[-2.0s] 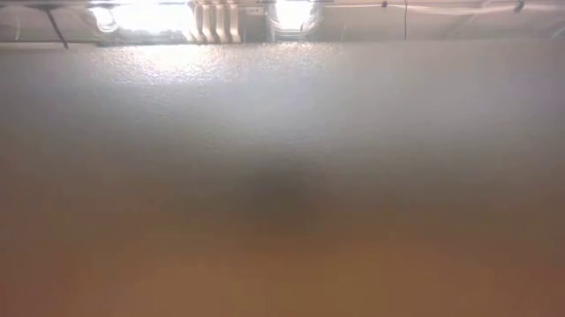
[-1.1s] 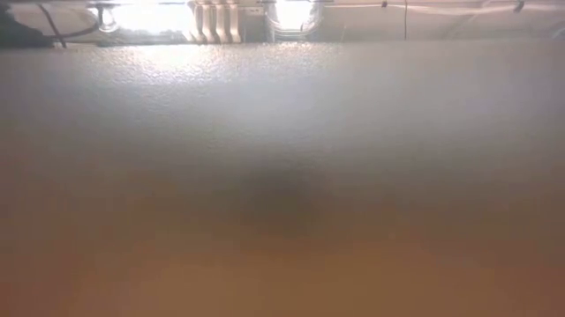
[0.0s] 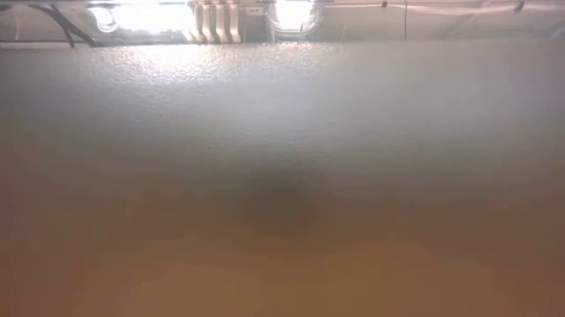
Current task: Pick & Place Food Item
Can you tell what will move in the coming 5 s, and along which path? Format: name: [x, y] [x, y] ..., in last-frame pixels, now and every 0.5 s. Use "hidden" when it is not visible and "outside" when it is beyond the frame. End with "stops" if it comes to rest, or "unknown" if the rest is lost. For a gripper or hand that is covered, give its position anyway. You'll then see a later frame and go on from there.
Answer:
orange food item: hidden hidden hidden hidden [165, 13] [192, 25] hidden hidden [163, 41] [162, 41] hidden

